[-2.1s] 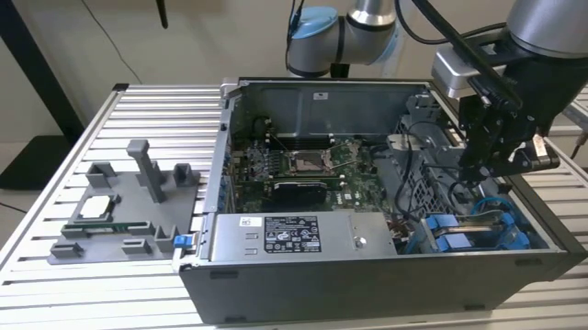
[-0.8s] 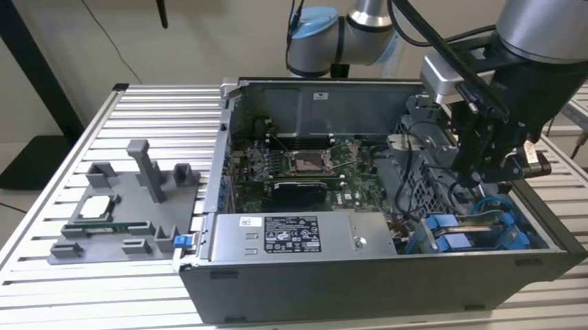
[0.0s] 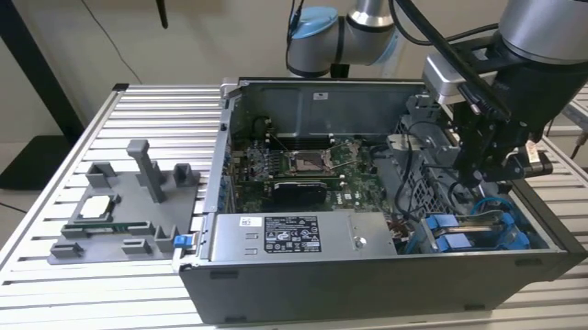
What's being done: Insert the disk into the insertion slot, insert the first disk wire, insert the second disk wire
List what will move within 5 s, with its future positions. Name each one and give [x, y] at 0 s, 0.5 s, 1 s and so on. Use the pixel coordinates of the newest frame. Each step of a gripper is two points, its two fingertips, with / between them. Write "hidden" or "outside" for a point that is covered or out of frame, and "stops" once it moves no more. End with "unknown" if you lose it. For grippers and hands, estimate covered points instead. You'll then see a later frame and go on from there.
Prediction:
black disk power cable: [446, 177] [446, 177] [446, 177] [446, 177] [446, 177] [446, 177] [446, 177] [449, 177] [453, 177] [456, 178] [459, 180]
gripper: [459, 142]/[494, 199] [458, 141]/[494, 198] [458, 140]/[494, 196] [459, 139]/[495, 195] [471, 172]/[471, 172] [471, 172]/[471, 172] [472, 173]/[472, 173] [476, 176]/[476, 176] [485, 179]/[485, 179] [491, 184]/[491, 184] [496, 191]/[496, 191]

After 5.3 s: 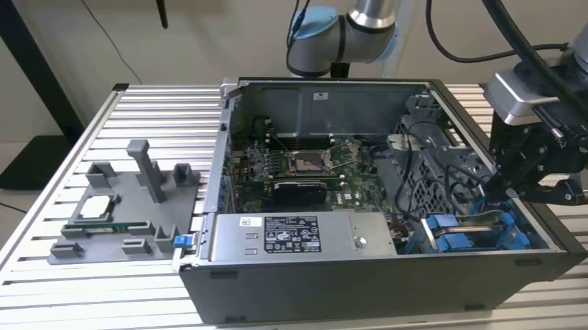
gripper: [500, 194]/[500, 194] [502, 198]/[502, 198] [502, 198]/[502, 198] [501, 201]/[501, 201] [498, 204]/[498, 204] [496, 207]/[496, 207] [496, 210]/[496, 210] stops

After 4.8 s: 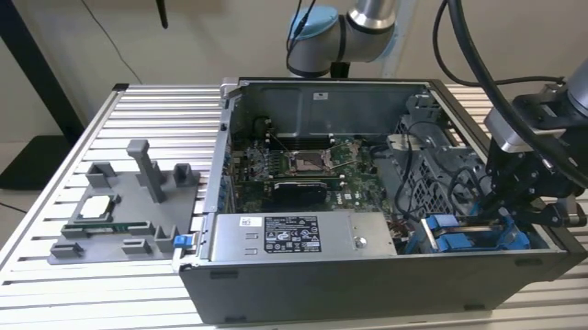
gripper: [494, 213]/[494, 213] [493, 212]/[493, 212] [494, 213]/[494, 213] [494, 213]/[494, 213] [493, 213]/[493, 213] [492, 215]/[492, 215] [483, 184]/[512, 243] [485, 181]/[514, 241] [490, 175]/[520, 235] [493, 169]/[524, 230] [493, 169]/[525, 230]

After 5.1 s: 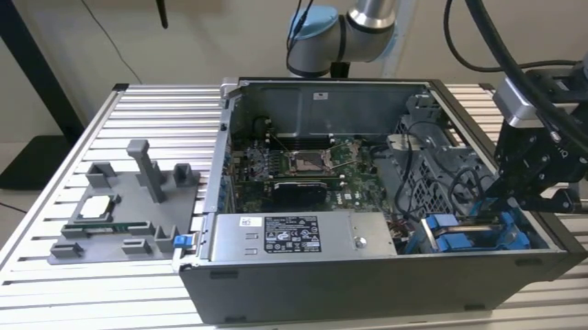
gripper: [494, 169]/[525, 230] [496, 164]/[528, 225] [496, 161]/[528, 222] [495, 157]/[527, 217] [494, 155]/[526, 213] [496, 153]/[528, 211] [499, 152]/[532, 209] [503, 151]/[537, 209] [503, 153]/[537, 210] [501, 154]/[536, 211] [510, 186]/[510, 186]

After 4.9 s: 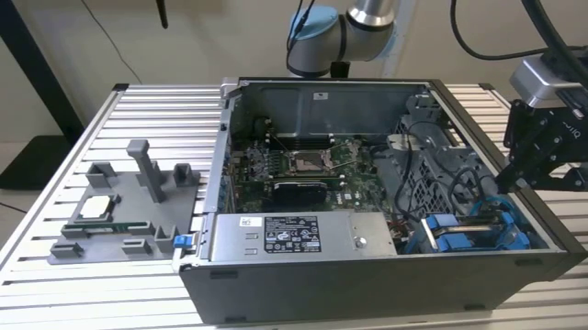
black disk data cable: [453, 173] [453, 173] [453, 173] [453, 173] [451, 173] [448, 174] [446, 174] [443, 174] stops
gripper: [510, 186]/[510, 186] [510, 186]/[510, 186] [510, 186]/[510, 186] [511, 184]/[511, 184] [511, 180]/[511, 180] [504, 178]/[504, 178] [491, 179]/[491, 179] [479, 180]/[479, 180] [478, 186]/[478, 186] [479, 198]/[479, 198] [479, 204]/[479, 204]

